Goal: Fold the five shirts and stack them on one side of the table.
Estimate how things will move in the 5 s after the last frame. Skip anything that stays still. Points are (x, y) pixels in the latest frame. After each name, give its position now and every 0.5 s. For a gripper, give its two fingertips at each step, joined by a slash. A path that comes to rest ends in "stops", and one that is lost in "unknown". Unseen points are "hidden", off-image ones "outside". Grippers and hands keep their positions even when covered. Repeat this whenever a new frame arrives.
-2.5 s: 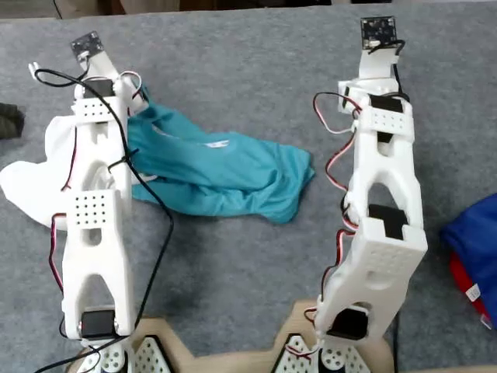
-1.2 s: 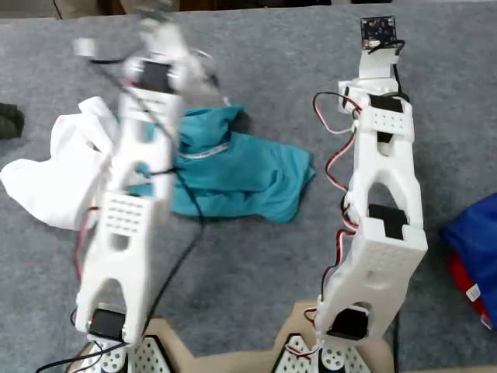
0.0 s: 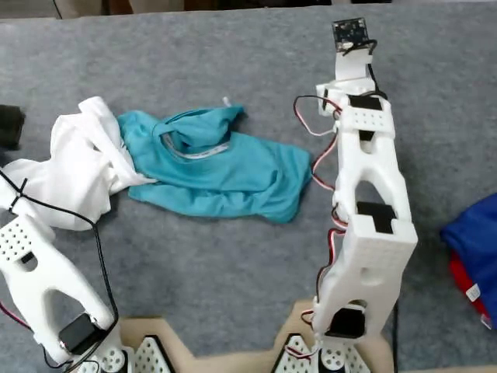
white shirt: (70, 166) (70, 166) (70, 166) (70, 166) (71, 166) (66, 165) (37, 158) (22, 143) (26, 140) (33, 140) (32, 138)
dark olive shirt: (9, 127) (14, 127) (25, 127) (36, 128) (43, 123) (46, 115) (49, 110) (52, 110) (54, 112) stops
left gripper: outside (23, 124)/(37, 119) (45, 112)/(70, 103) (67, 100)/(102, 87) (83, 128)/(123, 120) (69, 154)/(98, 149) (17, 143)/(26, 140) outside outside (45, 124)/(53, 121) (35, 132)/(43, 129)
right gripper: (346, 120)/(354, 119) (346, 120)/(354, 119) (346, 120)/(354, 119) (346, 120)/(354, 119) (346, 120)/(354, 119) (346, 120)/(354, 119) (346, 120)/(354, 119) (346, 120)/(354, 119) (327, 123)/(337, 121) (303, 128)/(315, 124) (242, 136)/(261, 126)

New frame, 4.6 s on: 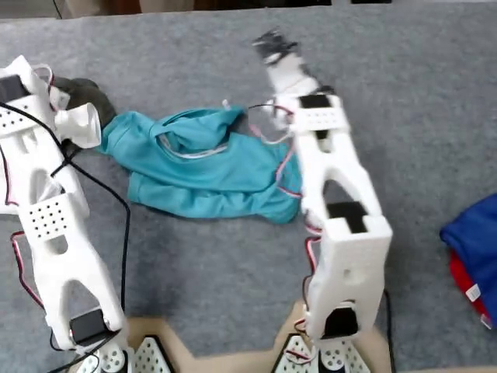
teal printed T-shirt: (207, 164) (207, 164) (210, 160) (212, 157) (214, 153) (237, 154) (249, 154) (251, 154) (251, 154) (251, 154) (244, 151)
left gripper: (45, 124)/(53, 121) (33, 134)/(40, 131) (32, 133)/(40, 130) (32, 133)/(39, 130) (31, 133)/(39, 130) (27, 132)/(36, 129) (66, 120)/(95, 113) (156, 115)/(186, 102) (214, 115)/(236, 102) (210, 119)/(217, 115) (175, 118)/(183, 115)
right gripper: (298, 129)/(311, 124) (228, 138)/(248, 126) (231, 128)/(247, 118) (233, 118)/(245, 111) (236, 107)/(244, 103) (328, 137)/(335, 134) (365, 140)/(373, 139) (371, 140)/(379, 139) stops

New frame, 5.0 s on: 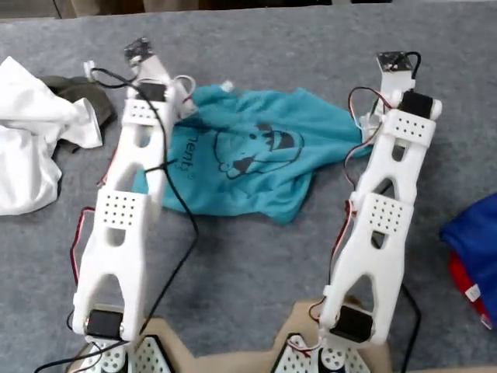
teal printed T-shirt: (244, 151) (244, 150) (243, 150) (243, 149) (244, 152) (246, 158) (248, 160) (246, 159) stops
left gripper: (175, 118)/(183, 115) (167, 110)/(181, 103) (159, 103)/(179, 90) (151, 95)/(177, 78) (159, 113)/(185, 98) (163, 134)/(170, 131) (161, 143)/(169, 141) (160, 136)/(168, 133) (159, 128)/(167, 125) (159, 123)/(166, 119) (160, 122)/(167, 119)

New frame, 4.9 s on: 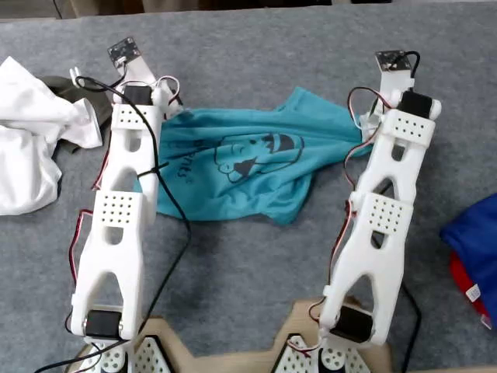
left gripper: (159, 122)/(167, 119) (161, 124)/(169, 121) (145, 132)/(153, 128) (137, 135)/(144, 131) stops
right gripper: (373, 139)/(381, 138) (372, 139)/(381, 138) (364, 122)/(381, 117) (350, 104)/(373, 95) (321, 103)/(347, 90) (308, 120)/(332, 104) (317, 118)/(334, 107) (332, 109)/(347, 102) (336, 101)/(361, 93) (330, 114)/(354, 105) (332, 116)/(346, 111)

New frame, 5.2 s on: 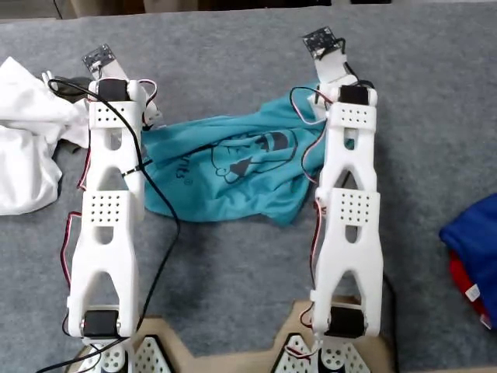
teal printed T-shirt: (248, 155) (248, 155) (248, 155) (248, 156) (248, 157) (248, 154) (248, 148) (246, 136) (245, 114) (282, 142) (289, 181)
left gripper: (137, 134)/(144, 130) (137, 134)/(144, 130) (137, 134)/(144, 130) (137, 134)/(144, 130) (137, 134)/(144, 130) (137, 134)/(144, 130) (131, 130)/(138, 126) (115, 109)/(123, 105) (72, 52)/(82, 48) (21, 86)/(32, 84) (5, 157)/(16, 155)
right gripper: (332, 117)/(343, 113) (344, 101)/(366, 93) (338, 101)/(365, 92) (327, 117)/(345, 112) (330, 122)/(340, 119) (329, 105)/(337, 103) (326, 73)/(334, 71) (333, 37)/(343, 35) (393, 10)/(404, 8) (492, 45)/(495, 46) (495, 93)/(495, 101)

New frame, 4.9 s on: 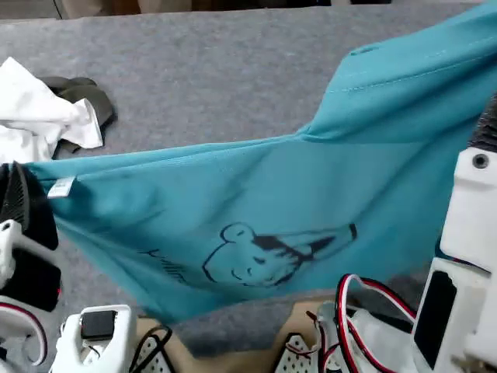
teal printed T-shirt: (291, 186) (280, 157) (256, 110) (251, 105) (271, 143) (276, 165) (265, 161) (254, 157) (247, 153) (246, 152) (249, 150)
left gripper: (6, 165)/(19, 163) (0, 127)/(4, 124) (20, 73)/(30, 72) (23, 70)/(33, 68) (7, 114)/(13, 111) (14, 133)/(20, 130) (38, 117)/(47, 115) (60, 100)/(70, 99) (81, 90)/(90, 88) (101, 90)/(110, 88) (115, 94)/(124, 91)
right gripper: (495, 93)/(495, 101) outside (444, 0)/(460, 0) (450, 0)/(480, 0) (477, 36)/(490, 40) (474, 49)/(478, 52) (438, 30)/(447, 28) (395, 21)/(406, 17) (363, 25)/(372, 23) (362, 30)/(371, 27) (362, 33)/(371, 31)

